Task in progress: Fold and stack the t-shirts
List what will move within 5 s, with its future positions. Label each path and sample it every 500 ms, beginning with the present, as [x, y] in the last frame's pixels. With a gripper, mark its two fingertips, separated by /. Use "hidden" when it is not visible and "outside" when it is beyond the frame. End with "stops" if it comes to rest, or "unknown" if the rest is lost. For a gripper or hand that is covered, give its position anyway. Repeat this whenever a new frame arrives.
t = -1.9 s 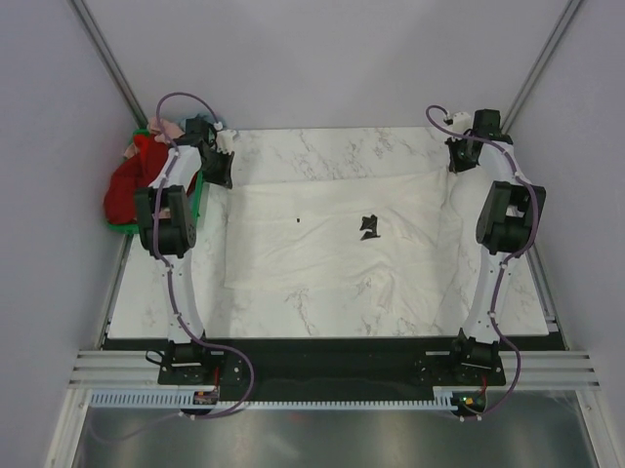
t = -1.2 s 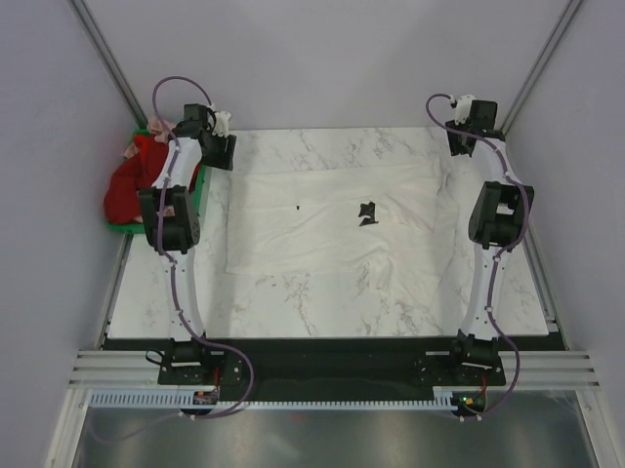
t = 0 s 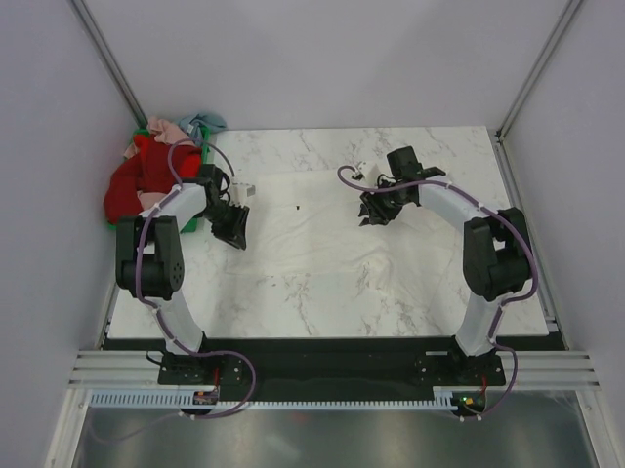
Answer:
robot's left gripper: [240, 246]/[245, 247] [240, 251]/[244, 252] [240, 250]/[244, 251] [240, 250]/[244, 251] [240, 250]/[244, 251] [232, 243]/[238, 246] [230, 255]/[236, 258] [224, 254]/[230, 257] [223, 246]/[229, 249] [222, 247]/[229, 250] [219, 266]/[229, 269]
robot's right gripper: [371, 222]/[375, 217] [376, 219]/[380, 213] [378, 218]/[381, 214] [380, 218]/[380, 218] [374, 216]/[374, 216] [384, 243]/[388, 234] [414, 288]/[414, 277] [424, 311]/[421, 301] [424, 321]/[421, 309] [422, 313]/[421, 308] [422, 308]/[422, 308]

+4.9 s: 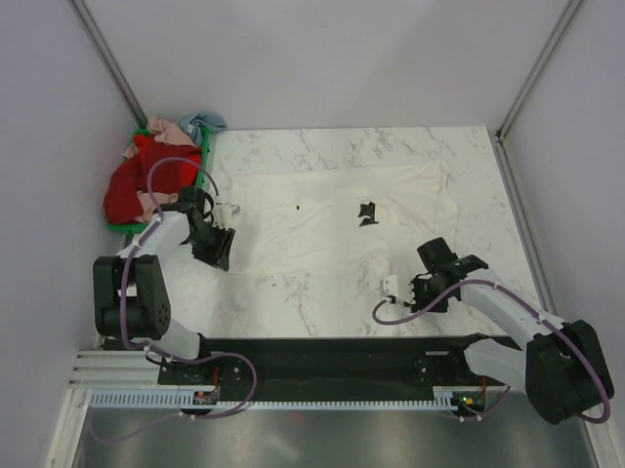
white t-shirt: [348, 226] [348, 226] [348, 226] [345, 220] [343, 210] [345, 204] stops
robot's left gripper: [218, 265]/[228, 268] [225, 267]/[234, 270] [231, 270]/[231, 270] [232, 253]/[232, 253] [231, 215]/[231, 215] [232, 202]/[232, 202] [232, 197]/[234, 197] [227, 192]/[235, 195] [233, 194]/[242, 198] [229, 193]/[237, 197] [230, 220]/[237, 223]
robot's right gripper: [422, 308]/[422, 308] [420, 301]/[420, 301] [418, 298]/[418, 298] [419, 255]/[419, 255] [427, 204]/[427, 204] [426, 169]/[426, 169] [425, 151]/[425, 151] [422, 167]/[429, 161] [418, 191]/[425, 186] [419, 197]/[426, 192] [427, 201]/[434, 196]

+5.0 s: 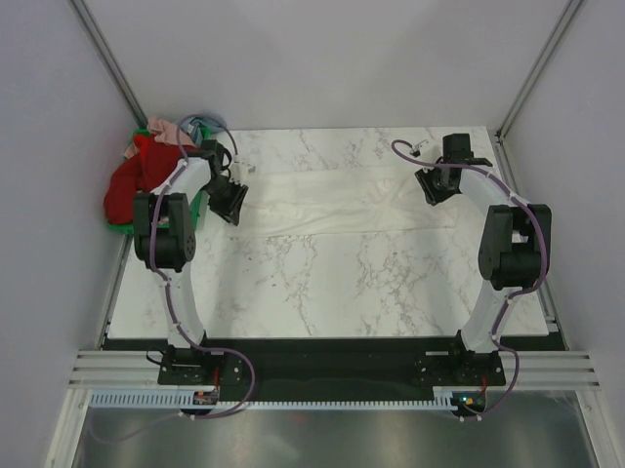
robot's left gripper: [231, 221]/[237, 223] [235, 223]/[235, 223] [231, 229]/[231, 229] [221, 229]/[228, 231] [223, 209]/[232, 212] [228, 210]/[237, 212] [232, 215]/[238, 217] [235, 208]/[235, 208] [235, 204]/[235, 204] [231, 191]/[231, 191] [244, 203]/[244, 203]

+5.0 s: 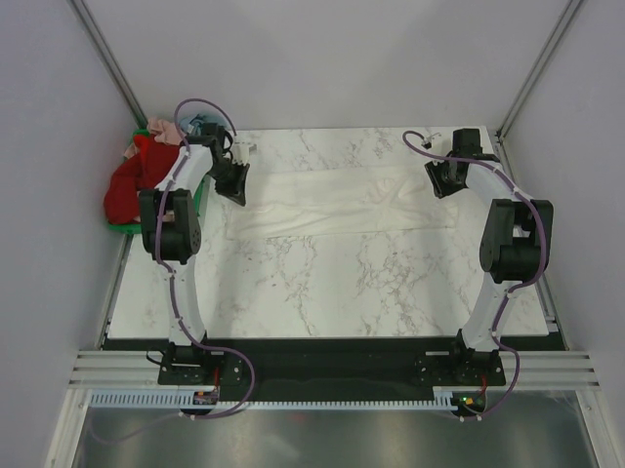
robot's left gripper: [244, 204]/[244, 204] [245, 212]/[245, 212] [246, 206]/[246, 206] [245, 197]/[245, 197] [243, 214]/[243, 214] [244, 231]/[244, 231] [244, 234]/[244, 234] [244, 234]/[244, 234] [244, 234]/[244, 234] [244, 234]/[244, 234] [240, 228]/[244, 230]
robot's right gripper: [436, 194]/[444, 190] [437, 194]/[444, 190] [437, 194]/[445, 190] [440, 185]/[448, 181] [419, 180]/[429, 175] [380, 171]/[387, 164] [376, 181]/[384, 174] [377, 184]/[381, 181] [375, 181]/[375, 181] [370, 176]/[370, 176] [367, 169]/[375, 162]

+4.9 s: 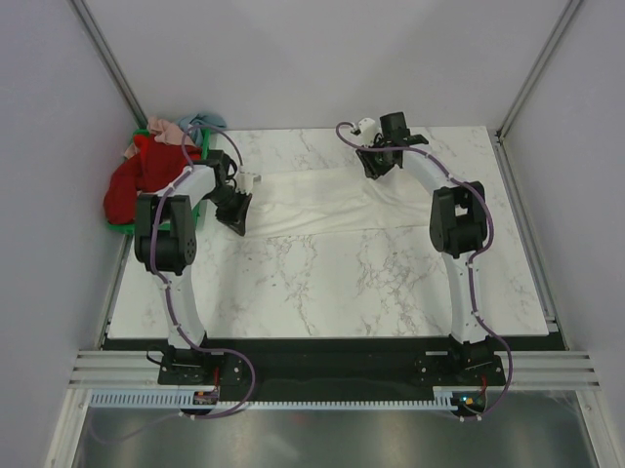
white t-shirt: [344, 199] [344, 199] [344, 199] [343, 201] [340, 208] [335, 214] [328, 213] [326, 215] [325, 216] [324, 222] [321, 228]
robot's left gripper: [243, 233]/[243, 233] [232, 216]/[240, 222] [234, 230]/[241, 237] [236, 238]/[236, 238] [234, 260]/[234, 260] [236, 278]/[236, 278] [245, 282]/[246, 283] [253, 272]/[254, 274] [255, 293]/[256, 293] [265, 304]/[265, 305] [293, 321]/[294, 322]
robot's right gripper: [367, 175]/[373, 169] [375, 152]/[387, 143] [392, 176]/[404, 168] [412, 181]/[424, 174] [414, 197]/[426, 191] [412, 185]/[420, 181] [391, 167]/[399, 160] [396, 145]/[408, 136] [399, 185]/[409, 179] [392, 190]/[402, 184] [378, 176]/[388, 170]

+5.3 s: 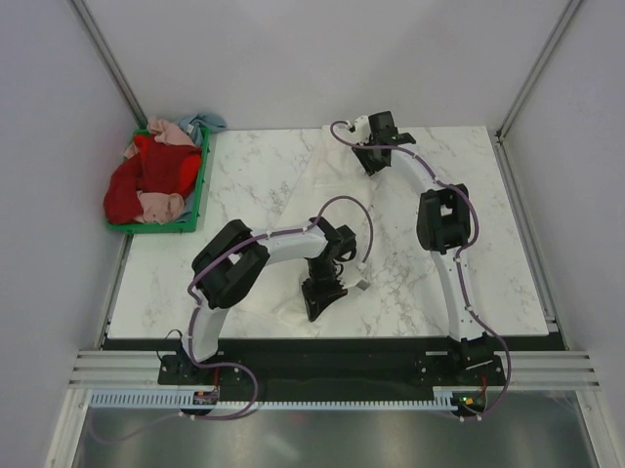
white t-shirt: [319, 232] [319, 232] [319, 233] [320, 231] [322, 228] [323, 227] [323, 226] [323, 226] [323, 226] [324, 220] [324, 212]
robot's left gripper: [312, 319]/[313, 320] [314, 308]/[314, 309] [306, 319]/[307, 320] [327, 315]/[327, 316] [347, 308]/[347, 309] [312, 210]/[326, 227] [257, 285]/[273, 280] [262, 309]/[276, 301] [267, 310]/[276, 305] [274, 309]/[274, 309] [284, 262]/[284, 262]
robot's right gripper: [367, 171]/[376, 164] [377, 158]/[388, 150] [370, 186]/[380, 179] [358, 178]/[367, 171] [350, 170]/[361, 160] [369, 160]/[387, 151] [369, 293]/[385, 295] [361, 310]/[379, 316] [345, 312]/[363, 317] [347, 317]/[351, 318] [355, 268]/[355, 268]

